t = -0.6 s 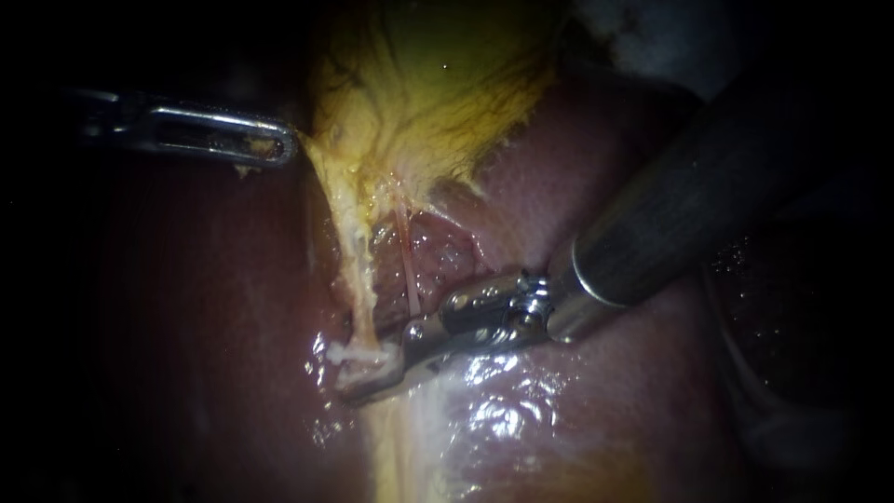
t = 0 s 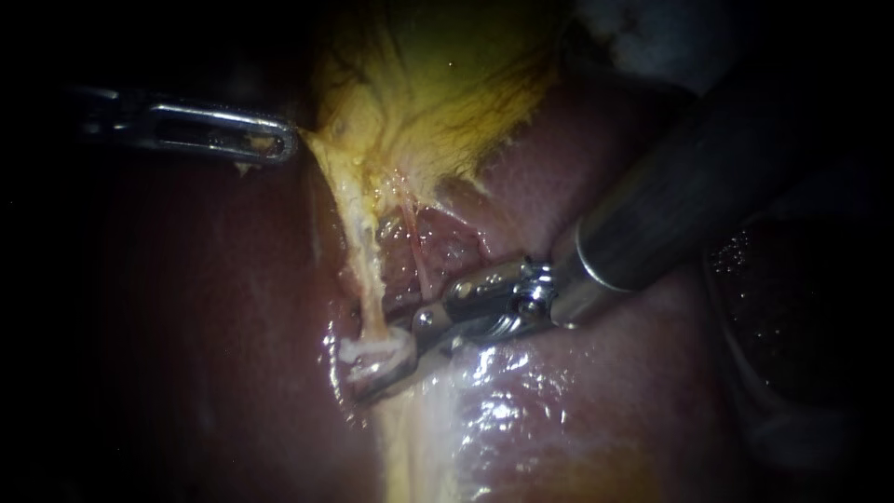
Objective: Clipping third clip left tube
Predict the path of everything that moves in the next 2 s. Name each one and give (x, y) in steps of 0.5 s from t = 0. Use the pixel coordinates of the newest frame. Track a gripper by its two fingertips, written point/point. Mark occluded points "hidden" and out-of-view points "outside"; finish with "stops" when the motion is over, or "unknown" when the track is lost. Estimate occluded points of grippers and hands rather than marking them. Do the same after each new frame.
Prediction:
white surgical clip: (376, 354) (382, 334) (370, 323) (349, 306) (341, 294)
right gripper: (344, 347)/(358, 400) (347, 323)/(357, 389) (332, 312)/(346, 374) (308, 296)/(325, 345) (299, 289)/(307, 319)

